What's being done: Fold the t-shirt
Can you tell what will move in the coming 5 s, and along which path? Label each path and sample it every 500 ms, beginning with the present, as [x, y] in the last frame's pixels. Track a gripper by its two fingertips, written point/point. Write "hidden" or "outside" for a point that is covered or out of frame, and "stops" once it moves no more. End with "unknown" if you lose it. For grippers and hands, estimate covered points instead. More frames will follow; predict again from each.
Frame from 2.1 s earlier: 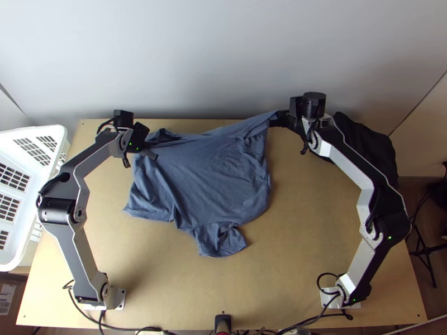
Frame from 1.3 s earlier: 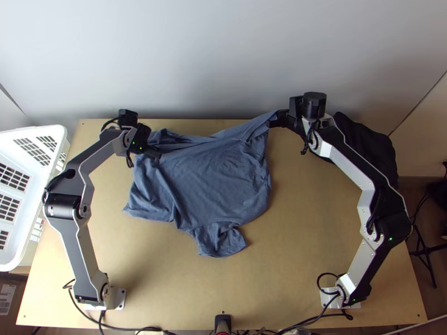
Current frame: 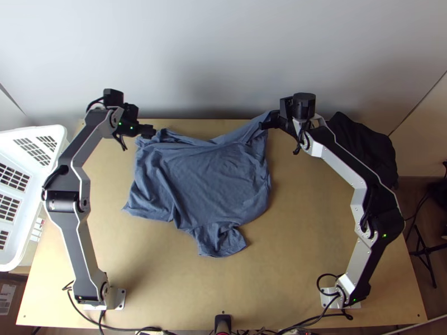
blue t-shirt: [205, 181] [205, 181] [205, 181] [205, 181] [208, 168] [212, 151] [228, 144] [238, 192] [223, 240] [213, 220] [203, 198]
robot's left gripper: [140, 132]/[154, 134] [141, 137]/[155, 140] [138, 142]/[151, 145] [141, 143]/[141, 143] [129, 116]/[129, 116] [102, 82]/[102, 82] [59, 71]/[59, 71] outside outside [2, 159]/[2, 159] [80, 118]/[80, 118]
robot's right gripper: [269, 111]/[269, 111] [272, 111]/[272, 111] [271, 109]/[271, 109] [272, 109]/[272, 109] [282, 92]/[282, 92] [307, 60]/[307, 60] [375, 56]/[375, 56] outside outside [442, 148]/[442, 148] [319, 106]/[319, 106]

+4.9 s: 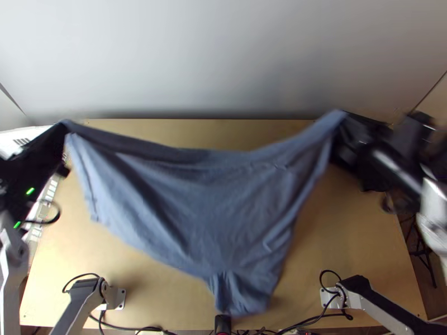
blue t-shirt: [205, 204] [205, 193] [204, 174] [205, 174] [206, 180] [207, 185] stops
robot's left gripper: [69, 121]/[69, 121] [115, 108]/[115, 108] [124, 101]/[124, 101] [127, 110]/[127, 110] [127, 121]/[127, 121] [124, 132]/[124, 132] [124, 141]/[124, 141] [122, 145]/[140, 148] [104, 151]/[123, 155] [102, 189]/[119, 198] [102, 204]/[117, 212]
robot's right gripper: [333, 110]/[333, 110] [287, 93]/[287, 93] [281, 77]/[281, 77] [283, 84]/[283, 84] [282, 113]/[282, 113] [277, 141]/[277, 141] [275, 166]/[275, 166] [271, 171]/[281, 169] [272, 176]/[294, 171] [271, 219]/[291, 212] [271, 252]/[291, 242]

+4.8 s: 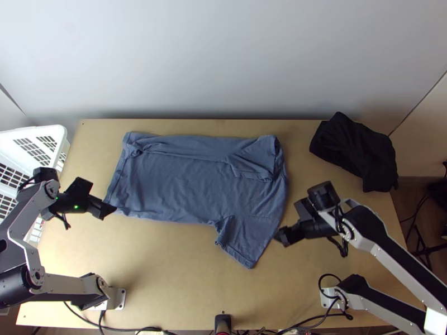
blue t-shirt: [207, 187] [207, 187] [207, 187] [207, 187] [207, 186] [207, 185] [206, 184] [205, 178] [204, 169] [205, 163] [206, 161]
robot's left gripper: [101, 201]/[117, 210] [103, 204]/[118, 212] [103, 201]/[119, 209] [105, 200]/[120, 208] [106, 200]/[121, 207] [100, 198]/[116, 206] [108, 208]/[116, 212] [108, 192]/[108, 192] [116, 168]/[116, 168] [120, 148]/[120, 148] [123, 141]/[123, 141]
robot's right gripper: [271, 239]/[291, 230] [264, 260]/[282, 248] [249, 262]/[267, 251] [252, 256]/[253, 255] [248, 243]/[248, 243] [248, 240]/[248, 240] [248, 236]/[248, 236] [255, 211]/[255, 211] [268, 172]/[268, 172] [276, 153]/[276, 153] [274, 147]/[274, 147]

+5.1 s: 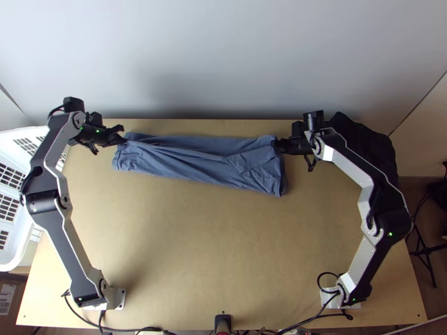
robot's left gripper: [123, 141]/[123, 141] [125, 143]/[136, 138] [105, 139]/[121, 131] [102, 149]/[115, 139] [116, 152]/[127, 141] [121, 150]/[132, 141] [120, 155]/[132, 147] [131, 150]/[131, 149] [124, 140]/[124, 140] [125, 141]/[125, 141] [115, 146]/[116, 146]
robot's right gripper: [274, 148]/[274, 148] [275, 149]/[277, 149] [269, 143]/[289, 144] [277, 136]/[299, 137] [280, 133]/[302, 135] [283, 132]/[305, 134] [283, 132]/[306, 135] [283, 136]/[305, 138] [283, 138]/[305, 141] [284, 146]/[306, 148] [285, 149]/[307, 151]

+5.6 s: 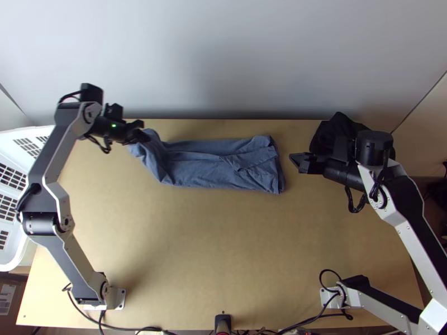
blue t-shirt: [212, 163] [219, 164] [227, 165] [235, 165] [241, 165] [244, 164] [245, 164] [244, 163] [242, 162] [237, 161] [267, 146]
robot's left gripper: [148, 140]/[148, 140] [175, 144]/[175, 144] [205, 143]/[205, 143] [241, 147]/[241, 147] [266, 147]/[266, 147] [276, 149]/[293, 151] [268, 135]/[286, 137] [223, 122]/[242, 120] [187, 117]/[207, 113] [159, 119]/[180, 115] [149, 127]/[169, 123]
robot's right gripper: [287, 155]/[308, 157] [286, 161]/[307, 163] [283, 170]/[303, 172] [281, 178]/[300, 180] [283, 184]/[302, 187] [284, 188]/[303, 190] [281, 188]/[299, 191] [273, 183]/[291, 188] [259, 167]/[276, 173] [251, 162]/[253, 162] [267, 139]/[268, 139]

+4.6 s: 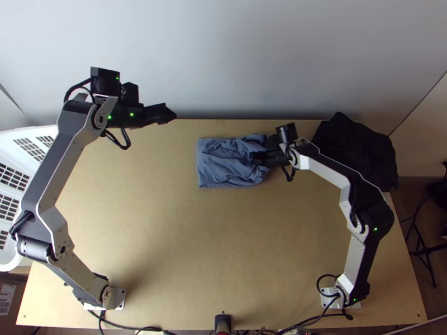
blue t-shirt: [235, 161] [276, 142] [316, 123] [333, 128] [349, 134] [366, 139] [358, 138] [353, 140] [358, 140] stops
robot's left gripper: [156, 120]/[176, 116] [149, 131]/[169, 127] [150, 144]/[169, 140] [151, 146]/[170, 142] [157, 143]/[176, 140] [159, 143]/[178, 139] [157, 150]/[176, 145] [154, 149]/[173, 145] [152, 147]/[171, 143] [138, 147]/[157, 143] [109, 167]/[128, 162]
robot's right gripper: [251, 162]/[253, 162] [274, 132]/[276, 132] [323, 104]/[325, 104] [369, 91]/[371, 92] [388, 137]/[390, 137] [380, 159]/[382, 159] [376, 144]/[378, 145] [355, 156]/[376, 159] [369, 155]/[393, 159] [372, 161]/[399, 164] [353, 165]/[381, 166]

